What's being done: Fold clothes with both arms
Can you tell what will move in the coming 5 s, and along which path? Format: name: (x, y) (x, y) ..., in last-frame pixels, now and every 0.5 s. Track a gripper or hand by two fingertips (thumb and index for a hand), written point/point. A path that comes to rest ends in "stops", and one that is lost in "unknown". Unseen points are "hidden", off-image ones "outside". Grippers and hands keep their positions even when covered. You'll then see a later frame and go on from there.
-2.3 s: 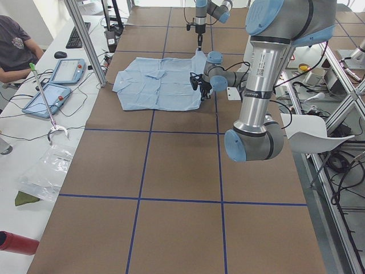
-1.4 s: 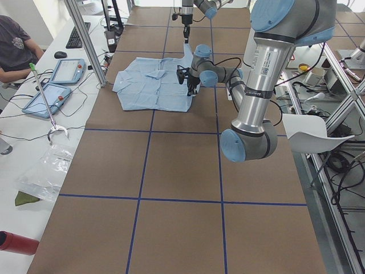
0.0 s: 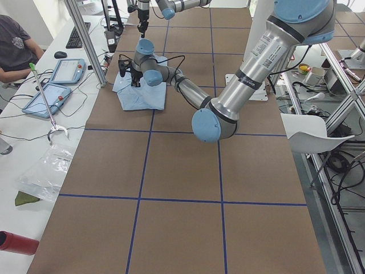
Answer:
robot's left gripper: (132, 86)/(132, 86) (125, 98)/(125, 97) (125, 100)/(125, 100) (125, 100)/(125, 100) (125, 100)/(125, 100) (125, 102)/(124, 96) (126, 103)/(124, 90) stops
robot's right gripper: (143, 39)/(143, 39) (137, 45)/(137, 45) (141, 53)/(141, 53) (140, 51)/(140, 51) (139, 49)/(139, 49) (137, 51)/(139, 49) (142, 53)/(146, 47) (157, 59)/(159, 53) (160, 61)/(161, 57) (161, 60)/(162, 60) (164, 59)/(164, 59)

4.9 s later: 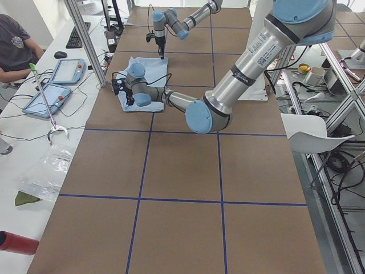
light blue shirt: (144, 84) (148, 81) (159, 77) (174, 74) (188, 70) (193, 68) stops
robot's left gripper: (128, 104)/(125, 91) (128, 104)/(125, 91) (129, 104)/(126, 91) (130, 105)/(127, 92) (132, 106)/(129, 93) (141, 102)/(139, 89) (162, 90)/(157, 78) (173, 88)/(167, 77) (176, 92)/(169, 82) (176, 94)/(170, 84) (177, 96)/(171, 87)
robot's right gripper: (163, 60)/(163, 60) (170, 54)/(170, 54) (184, 49)/(184, 49) (209, 46)/(209, 46) (232, 50)/(231, 49) (223, 49)/(222, 47) (198, 44)/(199, 42) (190, 47)/(192, 44) stops

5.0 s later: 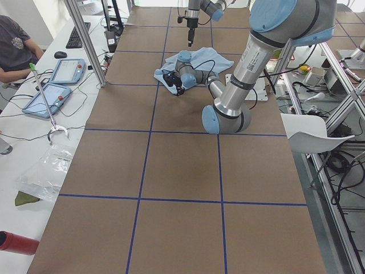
light blue shirt: (193, 68) (193, 68) (193, 68) (186, 72) (177, 77) (169, 82) (165, 84) (163, 85) stops
robot's left gripper: (177, 96)/(171, 87) (176, 95)/(173, 89) (175, 90)/(174, 90) (163, 90)/(163, 90) (142, 95)/(142, 95) (127, 87)/(127, 87) (123, 83)/(123, 83) (122, 86)/(121, 76) (129, 88)/(128, 74) (141, 92)/(140, 78) (147, 92)/(145, 78)
robot's right gripper: (190, 47)/(191, 44) (190, 47)/(191, 44) (190, 47)/(191, 44) (189, 47)/(191, 44) (188, 46)/(190, 43) (186, 45)/(187, 42) (184, 45)/(187, 42) (184, 45)/(186, 42) (179, 53)/(181, 50) (177, 68)/(177, 62) (179, 75)/(178, 69)

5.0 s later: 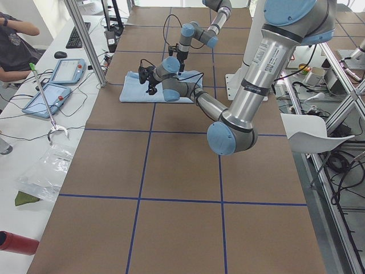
person's hand: (1, 19)/(0, 21) (1, 17)/(0, 19) (1, 15)/(0, 18) (3, 16)/(1, 19) (7, 22)/(5, 26) (12, 27)/(8, 33) outside outside outside outside outside
robot's left gripper: (147, 92)/(145, 78) (148, 92)/(146, 77) (151, 90)/(149, 76) (154, 89)/(151, 75) (169, 90)/(165, 77) (189, 89)/(184, 78) (198, 95)/(192, 84) (201, 102)/(195, 93) (204, 103)/(199, 95) stops
robot's right gripper: (180, 76)/(178, 69) (181, 76)/(179, 69) (177, 70)/(174, 62) (171, 61)/(168, 53) (173, 59)/(170, 52) (175, 58)/(174, 51) (180, 59)/(179, 53) stops

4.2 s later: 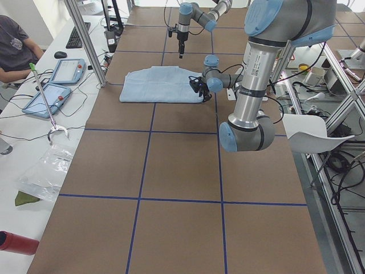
robot's left gripper: (204, 103)/(200, 96) (203, 102)/(200, 97) (202, 102)/(200, 98) (201, 100)/(201, 100) (201, 99)/(201, 99) (201, 98)/(200, 97) stops
robot's right gripper: (181, 59)/(180, 53) (181, 59)/(180, 53) (181, 59)/(180, 53) (181, 59)/(180, 53) (181, 59)/(180, 53) (186, 65)/(188, 59) (194, 72)/(200, 66) (197, 75)/(204, 69) (198, 77)/(204, 71) stops

